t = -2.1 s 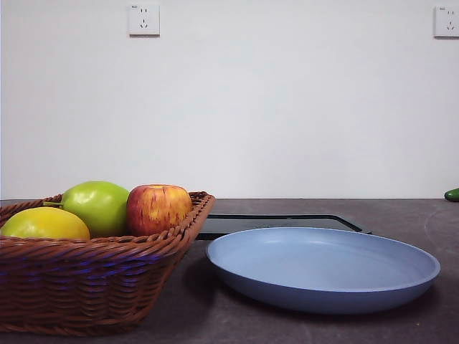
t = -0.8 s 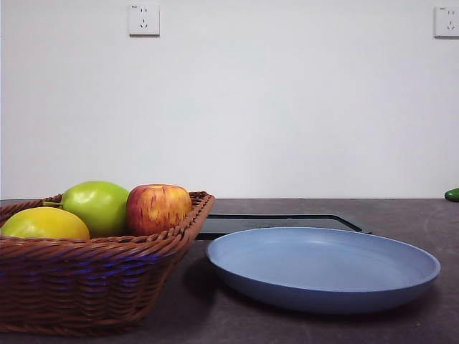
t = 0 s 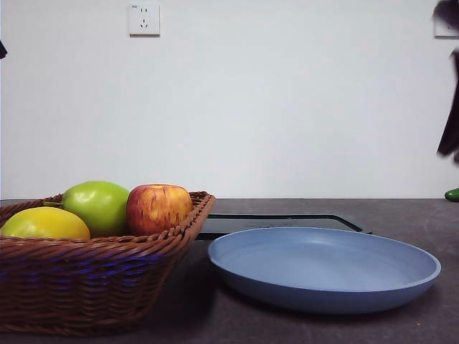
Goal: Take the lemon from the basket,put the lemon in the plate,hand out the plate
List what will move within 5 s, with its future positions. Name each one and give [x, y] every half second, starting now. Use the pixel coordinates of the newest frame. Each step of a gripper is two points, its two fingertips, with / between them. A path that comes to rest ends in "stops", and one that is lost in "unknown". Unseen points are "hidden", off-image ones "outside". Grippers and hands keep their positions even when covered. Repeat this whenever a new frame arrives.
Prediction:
yellow lemon: [45, 236] [45, 236] [45, 236] [45, 236] [45, 236] [46, 231] [91, 173] [237, 50] [267, 85] [268, 113] [273, 152]
blue plate: [323, 269] [323, 269] [326, 265] [347, 162] [352, 138] [352, 140] [348, 139] [327, 133] [315, 130] [313, 145] [303, 177]
left gripper: [0, 82]/[5, 56] [0, 82]/[5, 57] [0, 84]/[7, 57] [0, 113]/[46, 72] [10, 198]/[76, 182] [16, 233]/[89, 238] [66, 167]/[133, 178] [211, 69]/[276, 43] [233, 95]/[310, 85] [229, 95]/[304, 85] [211, 26]/[270, 0]
right gripper: [440, 155]/[457, 161] [388, 243]/[429, 256] [403, 255]/[412, 258] [425, 155]/[434, 159] [431, 132]/[440, 137] [432, 133]/[440, 138] [430, 133]/[439, 138] [420, 132]/[429, 137] [411, 129]/[420, 134] [405, 140]/[414, 145] [383, 170]/[390, 174]

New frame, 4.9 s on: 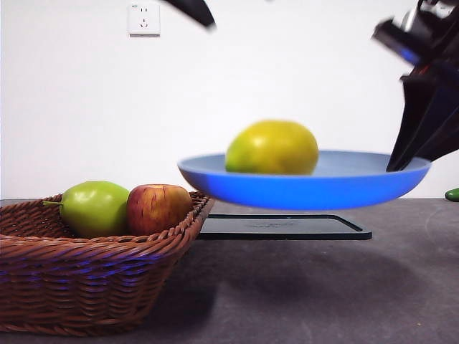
yellow lemon: [272, 151] [276, 156] [274, 197] [274, 206] stops
blue plate: [304, 179] [299, 168] [295, 209] [295, 217] stops
left gripper: [211, 26]/[270, 0] outside outside outside outside [67, 43]/[99, 0] [22, 45]/[41, 0] [16, 54]/[29, 0] outside outside outside
right gripper: [389, 172]/[397, 176] [360, 163]/[366, 168] [351, 205]/[359, 211] [356, 181]/[384, 193] [406, 48]/[458, 39] outside outside outside outside outside outside

